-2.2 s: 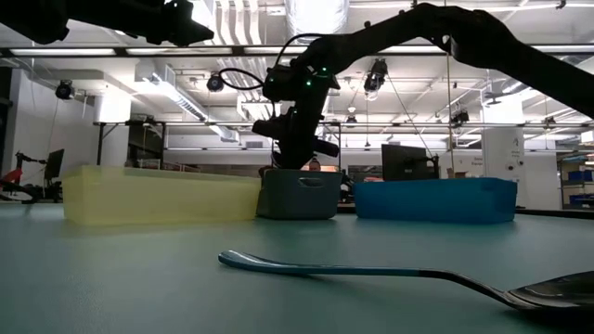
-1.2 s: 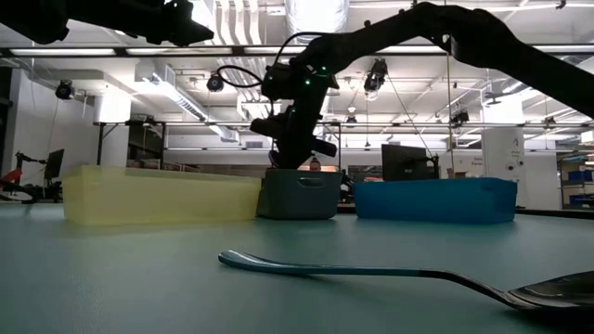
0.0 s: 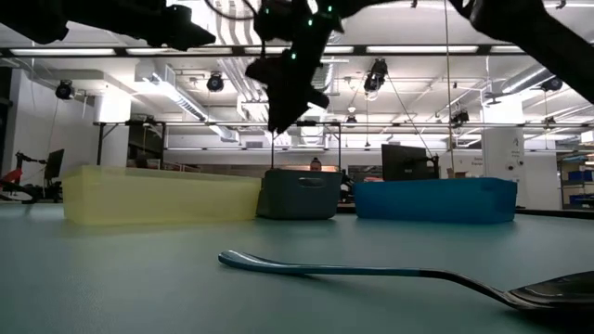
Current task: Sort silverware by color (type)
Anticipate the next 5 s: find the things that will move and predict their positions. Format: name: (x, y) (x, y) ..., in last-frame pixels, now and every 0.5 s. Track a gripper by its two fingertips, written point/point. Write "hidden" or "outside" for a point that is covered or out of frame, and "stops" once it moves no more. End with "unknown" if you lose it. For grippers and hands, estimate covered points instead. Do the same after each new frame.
spoon with blue handle: (420, 276) (420, 276) (420, 276) (420, 276) (420, 276) (420, 276) (420, 276) (420, 276) (420, 276) (422, 272) (401, 234)
robot's left gripper: (204, 34)/(213, 37) (224, 35)/(228, 36) (224, 38)/(221, 30) (239, 39)/(232, 26) (266, 58)/(253, 44) (322, 88)/(312, 79) (362, 167)/(346, 170) (381, 232)/(357, 243) (382, 272)/(367, 284) (373, 286)/(371, 288) (363, 252)/(363, 252)
robot's right gripper: (274, 132)/(281, 134) (278, 90)/(281, 93) (295, 46)/(298, 50) (331, 36)/(333, 43) outside outside outside outside outside outside outside

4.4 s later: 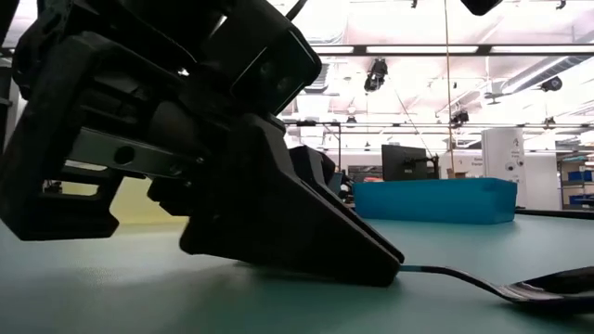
spoon with blue handle: (423, 273) (409, 251) (357, 160) (277, 57) (249, 19) (252, 16) (249, 17) (252, 19) (252, 20) (254, 24) (260, 45)
robot's left gripper: (376, 283)/(370, 288) (368, 263)/(368, 264) (338, 161)/(338, 161) (266, 53)/(266, 53) (251, 20)/(251, 20) (252, 16)/(252, 17) (252, 17)/(252, 17) (253, 20)/(254, 20) stops
robot's right gripper: outside outside outside outside outside (343, 6)/(351, 18) (336, 2)/(348, 20) (317, 18)/(330, 35) (307, 11)/(319, 27) (312, 17)/(314, 20) (312, 18)/(312, 18)

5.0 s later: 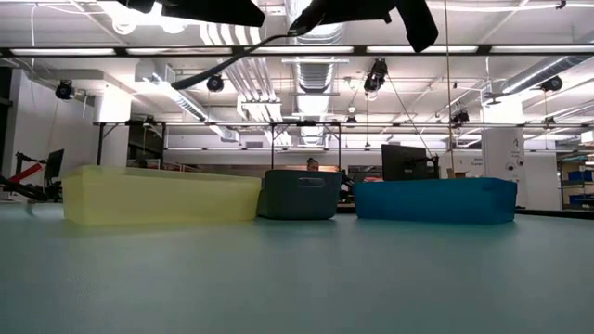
spoon with blue handle: (260, 45) (299, 86) (299, 86) (293, 79) (268, 53) (269, 58) (270, 58) (270, 58) (271, 58) (272, 59) (254, 37)
robot's left gripper: (254, 17)/(258, 18) (269, 1)/outside (286, 53)/(290, 37) (277, 88)/(274, 70) (281, 79)/(278, 59) (280, 73)/(280, 72) (280, 74)/(280, 74) (280, 74)/(280, 74) (280, 73)/(280, 73) (279, 77)/(279, 77) (263, 56)/(263, 56)
robot's right gripper: (312, 18)/(312, 18) (328, 36)/(328, 36) (342, 12)/(342, 12) outside outside outside outside outside outside outside outside

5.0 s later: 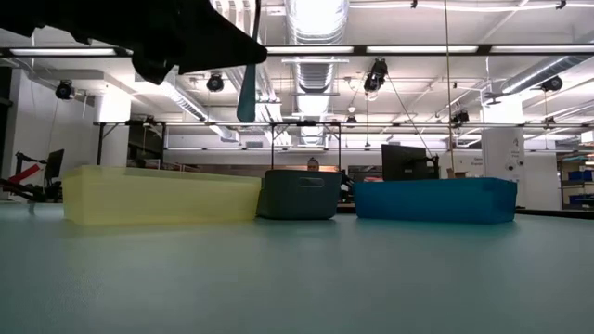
spoon with blue handle: (254, 37) (259, 20) (259, 18) (259, 15) (260, 16) (260, 17) (268, 13) (278, 7) (273, 42) (287, 82) (291, 111)
robot's left gripper: (263, 56)/(263, 56) (267, 35)/(267, 35) (267, 34)/(267, 34) (268, 29)/(268, 29) (268, 29)/(268, 29) (268, 29)/(268, 29) (267, 28)/(275, 18) (245, 17)/(252, 6) (214, 12)/(217, 8) (209, 24)/(215, 25) (220, 52)/(226, 55)
robot's right gripper: outside outside outside outside outside outside outside outside (266, 24)/(266, 24) (281, 71)/(282, 72) (291, 106)/(291, 106)

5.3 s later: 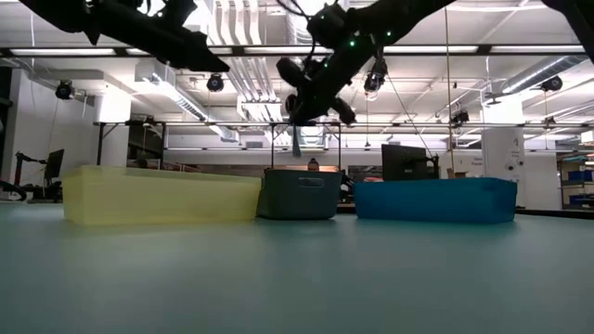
spoon with blue handle: (294, 128) (291, 147) (290, 158) (292, 159) (294, 161) (297, 162) hidden hidden hidden hidden hidden
robot's left gripper: (220, 66)/(227, 67) (228, 80)/(235, 81) (229, 82)/(235, 84) (232, 83)/(238, 84) (258, 85)/(262, 85) (264, 105)/(268, 105) (263, 107)/(267, 106) (263, 107)/(267, 104) (266, 93)/(267, 84) (199, 52)/(192, 39) (173, 34)/(164, 20)
robot's right gripper: (291, 120)/(292, 120) (287, 146)/(287, 146) (287, 152)/(288, 152) (288, 151)/(289, 151) (289, 152)/(289, 152) (290, 155)/(291, 155) (290, 156)/(290, 156) (286, 155)/(292, 156) (269, 139)/(273, 142) (291, 127)/(292, 128) (378, 90)/(377, 93)

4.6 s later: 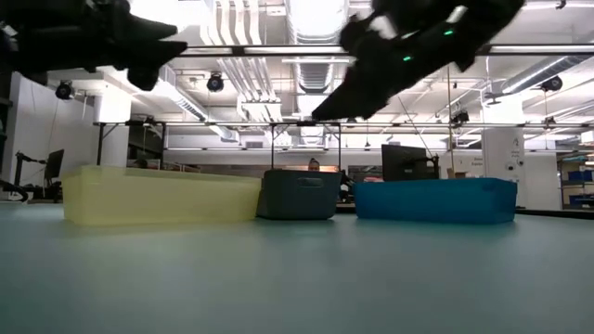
robot's left gripper: (189, 47)/(181, 34) (172, 38)/(163, 24) (167, 62)/(157, 47) (161, 63)/(160, 62) (168, 80)/(167, 79) stops
robot's right gripper: (307, 118)/(307, 120) (395, 87)/(393, 90) (453, 92)/(449, 94) (471, 105)/(467, 106) (469, 109)/(465, 111) stops

